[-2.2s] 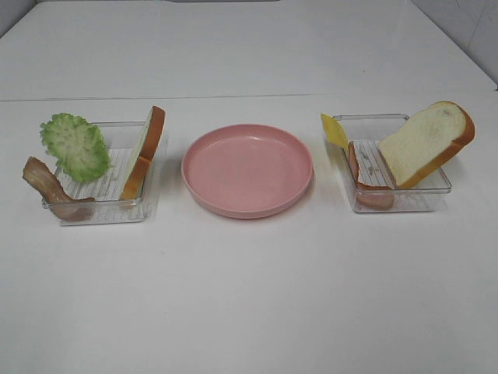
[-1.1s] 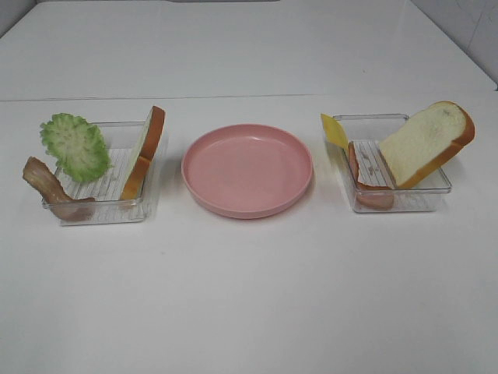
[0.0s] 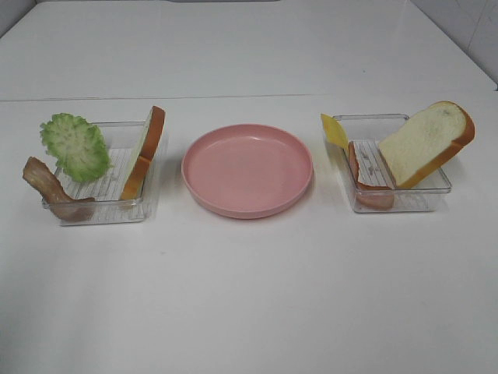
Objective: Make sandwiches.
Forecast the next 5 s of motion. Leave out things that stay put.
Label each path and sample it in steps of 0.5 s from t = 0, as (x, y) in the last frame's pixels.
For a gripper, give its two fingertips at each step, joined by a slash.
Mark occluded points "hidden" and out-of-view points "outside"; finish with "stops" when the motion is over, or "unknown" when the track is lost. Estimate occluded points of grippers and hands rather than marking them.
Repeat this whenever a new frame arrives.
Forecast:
white bread slice: (143, 153) (143, 153) (143, 153) (143, 153) (143, 153) (141, 149) (136, 140) (193, 70) (241, 113) (245, 138) (248, 159)
left gripper: outside (0, 69)/(17, 67) (51, 81)/(104, 84) (99, 106)/(166, 116) (111, 127)/(169, 142) (118, 126)/(157, 138) (129, 114)/(145, 120) (173, 48)/(189, 49) (215, 96)/(233, 95) (212, 124)/(244, 112) (210, 149)/(257, 125)

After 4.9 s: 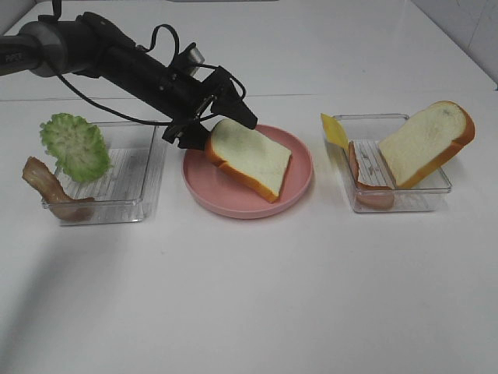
white bread slice: (248, 159) (250, 159) (253, 160) (253, 165) (251, 172) stops
green lettuce leaf: (75, 147) (75, 147) (75, 147) (75, 147) (75, 147) (75, 147) (75, 147) (75, 147) (77, 148) (96, 130) (143, 75)
left gripper: (210, 149)/(254, 127) (211, 145)/(266, 126) (212, 143)/(267, 131) (193, 118)/(247, 115) (160, 78)/(216, 87) (83, 24)/(146, 24) (36, 54)/(95, 51) (20, 107)/(72, 105) (48, 132)/(82, 134) (80, 115)/(87, 118) (131, 62)/(136, 61)

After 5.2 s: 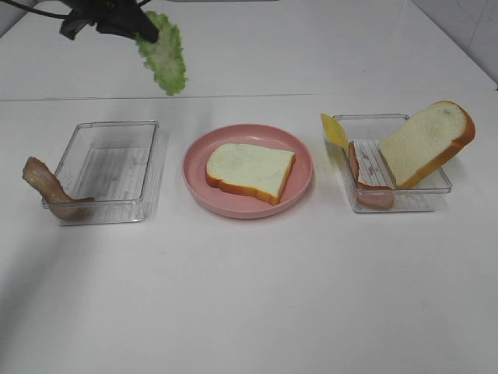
green lettuce leaf: (162, 53) (264, 77) (276, 129) (258, 161) (251, 168) stops
left gripper: (151, 41)/(156, 38) (254, 68)/(260, 64) (263, 118)/(270, 116) (239, 147)/(248, 147) (209, 144)/(251, 137) (139, 76)/(185, 72) (62, 26)/(113, 25) (8, 74)/(33, 73) (0, 145)/(20, 142) (5, 180)/(41, 175) (20, 180)/(46, 178)

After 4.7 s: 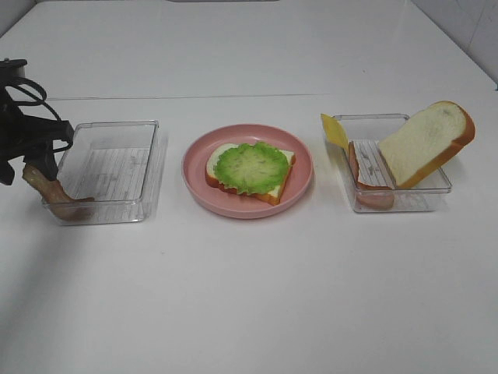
brown bacon strip: (56, 192) (56, 192) (67, 170) (97, 110) (164, 74) (218, 85) (254, 112) (289, 138) (273, 146) (254, 153) (243, 160)
left gripper: (9, 185)/(53, 180) (30, 176)/(39, 176) (49, 149)/(56, 150) (82, 89)/(88, 88) (153, 52)/(159, 49) (209, 63)/(216, 60) (246, 92)/(252, 89) (282, 121)/(289, 118) (254, 133)/(260, 131) (226, 142)/(233, 140) (217, 143)/(233, 139)

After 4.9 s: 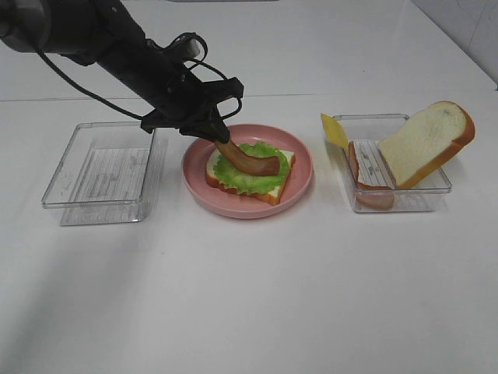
left gripper: (222, 142)/(229, 141) (203, 146)/(246, 132) (150, 93)/(205, 93) outside outside outside outside outside outside outside outside

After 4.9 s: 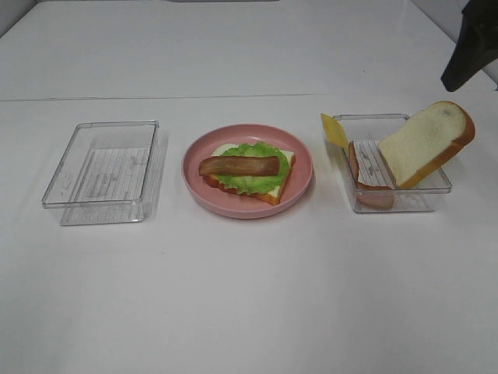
pinkish bacon strip: (366, 182) (366, 182) (366, 182) (366, 182) (366, 182) (367, 181) (366, 165) (342, 120) (302, 61) (239, 78) (215, 124)
right gripper: (448, 90)/(496, 90) (403, 113)/(448, 111) (357, 136)/(399, 131) (335, 152)/(374, 147) (345, 158)/(362, 155) (352, 157)/(359, 157) (359, 142)/(365, 142) (343, 95)/(349, 97) (312, 30)/(318, 35) (242, 49)/(248, 55) (216, 95)/(221, 102)

